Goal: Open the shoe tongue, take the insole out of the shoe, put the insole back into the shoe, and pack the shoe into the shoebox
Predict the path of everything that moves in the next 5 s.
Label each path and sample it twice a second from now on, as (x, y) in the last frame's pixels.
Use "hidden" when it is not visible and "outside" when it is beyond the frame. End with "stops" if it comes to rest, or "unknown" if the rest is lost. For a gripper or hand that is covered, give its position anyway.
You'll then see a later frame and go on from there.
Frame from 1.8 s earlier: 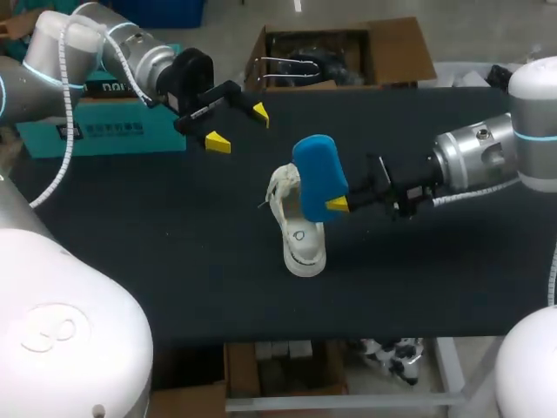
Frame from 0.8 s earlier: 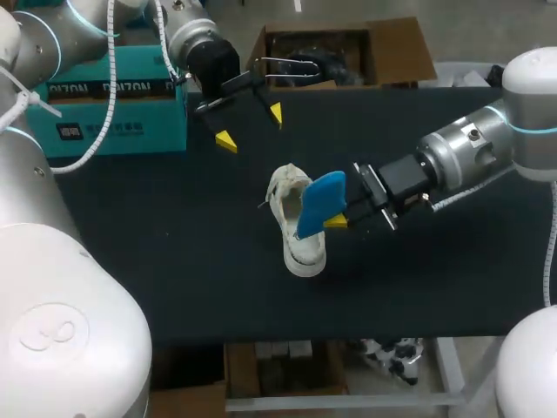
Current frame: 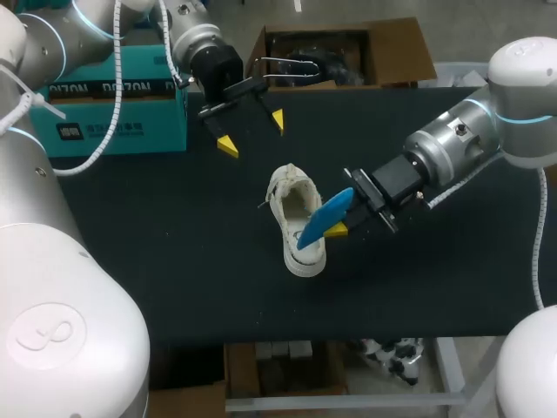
blue and white insole: (326, 217) (326, 216) (319, 214) (323, 212) (326, 215) (322, 212) (314, 212) (305, 213) (299, 210) (297, 206) (301, 216)
robot's left gripper: (257, 134) (257, 134) (257, 136) (254, 165) (256, 183) (280, 205) (287, 207) (278, 206) (280, 210) (287, 210) (291, 211)
robot's right gripper: (329, 231) (329, 231) (325, 227) (331, 227) (333, 226) (331, 223) (329, 224) (318, 223) (308, 223) (308, 223) (314, 232)

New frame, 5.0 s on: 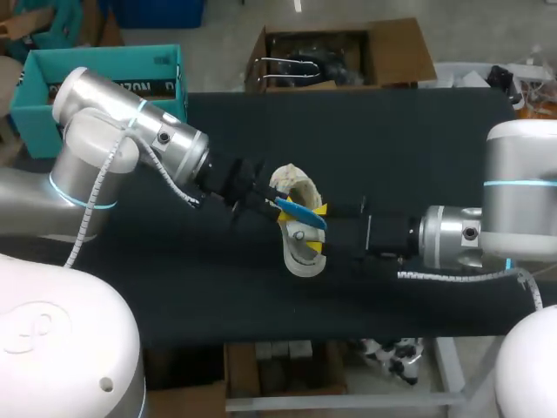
blue and white insole: (301, 216) (302, 222) (302, 223) (301, 223) (299, 225) (298, 228) (299, 229) (298, 229) (298, 227) (300, 228) (304, 229)
robot's left gripper: (291, 211) (293, 217) (290, 216) (290, 212) (291, 211) (291, 214) (287, 223) (286, 223) (287, 217) stops

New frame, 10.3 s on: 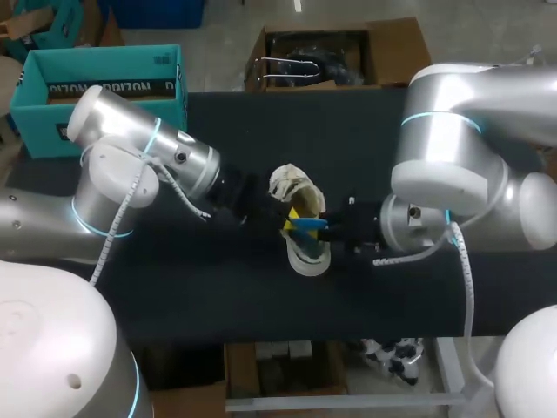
blue and white insole: (307, 230) (307, 231) (307, 230) (307, 230) (309, 227) (312, 225) (315, 226) (317, 227) stops
robot's right gripper: (315, 231) (314, 233) (314, 232) (315, 232) (319, 228) (320, 223) (325, 224) (326, 224) (329, 226) (333, 226) (334, 226)

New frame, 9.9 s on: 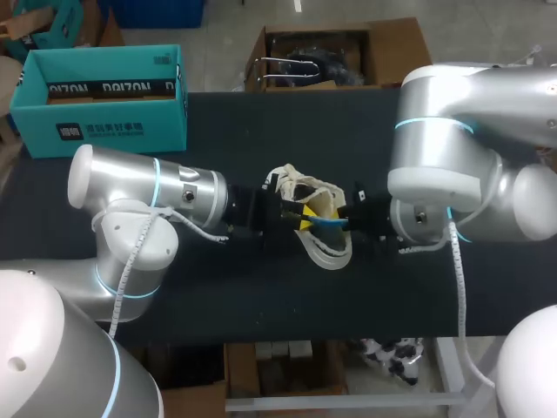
robot's left gripper: (308, 216) (307, 217) (307, 216) (306, 214) (304, 212) (306, 213) (306, 213) (305, 211) (297, 203) (280, 184) (270, 180)
robot's right gripper: (339, 221) (345, 223) (339, 221) (338, 221) (334, 218) (336, 217) (338, 216) (337, 220) (336, 225) (346, 231) (351, 228)

